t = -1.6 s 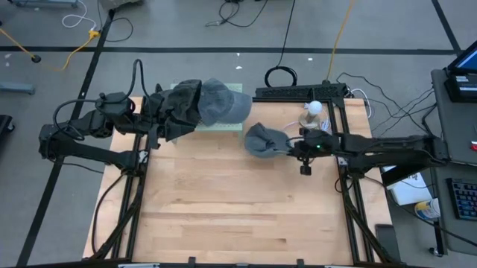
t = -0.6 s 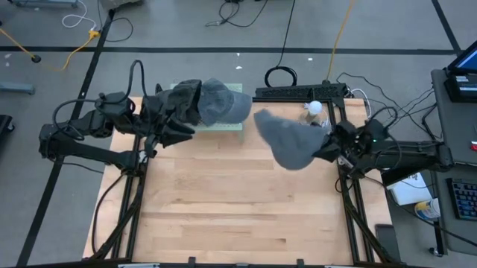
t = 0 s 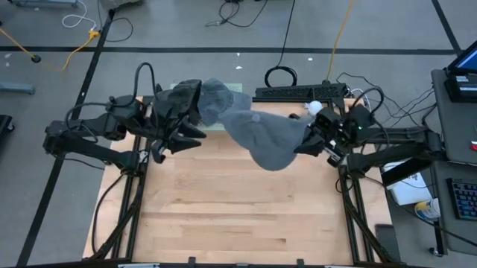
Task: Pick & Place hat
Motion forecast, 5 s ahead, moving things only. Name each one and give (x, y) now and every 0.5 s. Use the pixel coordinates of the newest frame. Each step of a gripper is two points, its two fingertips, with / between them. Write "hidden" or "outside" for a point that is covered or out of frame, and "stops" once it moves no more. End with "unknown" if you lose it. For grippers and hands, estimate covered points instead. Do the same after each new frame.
blue-grey baseball cap: (267, 137) (253, 138) (240, 140) (226, 135) (211, 108) (197, 81) (205, 78) (218, 80) (226, 82) (228, 83) (229, 86)
robot's left gripper: (205, 137)/(200, 144) (223, 133)/(213, 147) (217, 144)/(208, 152) (208, 145)/(207, 145) (189, 122)/(188, 123) (179, 100)/(179, 101) (193, 96)/(193, 96) (213, 104)/(213, 104) (218, 102)/(218, 103) (219, 102)/(219, 102) (220, 105)/(220, 111)
robot's right gripper: (296, 150)/(296, 150) (270, 157)/(270, 156) (266, 155)/(265, 155) (261, 148)/(258, 145) (269, 146)/(257, 141) (253, 115)/(247, 114) (257, 100)/(251, 99) (259, 102)/(250, 101) (261, 107)/(252, 105) (257, 108)/(255, 107) (259, 109)/(258, 109)

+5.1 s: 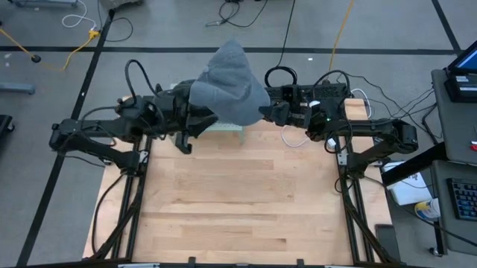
blue-grey baseball cap: (230, 87) (230, 90) (231, 93) (232, 95) (226, 92) (223, 90) (224, 98) stops
robot's left gripper: (218, 108)/(218, 116) (189, 118)/(188, 125) (180, 122)/(177, 129) (183, 124)/(180, 131) (183, 124)/(180, 131) (183, 124)/(180, 131) (183, 124)/(180, 131) (186, 125)/(183, 132) (191, 127)/(189, 133) stops
robot's right gripper: (260, 109)/(259, 109) (254, 107)/(253, 107) (256, 109)/(256, 109) (259, 98)/(259, 98) (247, 89)/(247, 89) (244, 88)/(244, 88) (246, 97)/(246, 97) (245, 98)/(245, 98) (243, 102)/(243, 102) (243, 99)/(244, 102) (244, 97)/(246, 100)

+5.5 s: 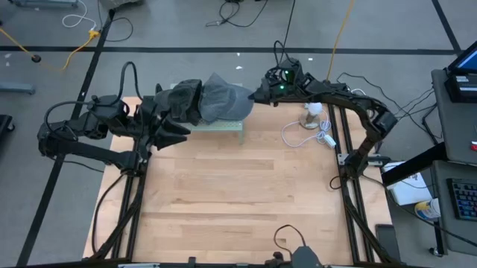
robot's left gripper: (190, 132)/(187, 138) (190, 133)/(186, 139) (190, 132)/(187, 138) (191, 134)/(188, 141) (188, 125)/(187, 133) (183, 134)/(182, 142) (188, 140)/(187, 148) (190, 144)/(190, 151) (190, 150)/(190, 157) (187, 144)/(187, 151) (182, 146)/(182, 152)
robot's right gripper: (248, 97)/(250, 100) (270, 94)/(274, 95) (293, 94)/(299, 93) (285, 107)/(289, 103) (274, 121)/(278, 114) (280, 135)/(283, 128) (289, 139)/(291, 132) (291, 144)/(293, 138) (292, 142)/(295, 137) (298, 134)/(302, 129) (299, 141)/(302, 135)

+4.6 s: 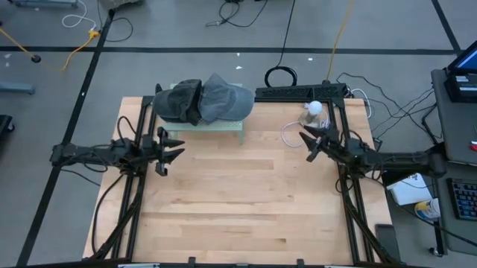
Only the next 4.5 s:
robot's right gripper: (298, 135)/(302, 130) (301, 139)/(304, 134) (304, 133)/(308, 129) stops

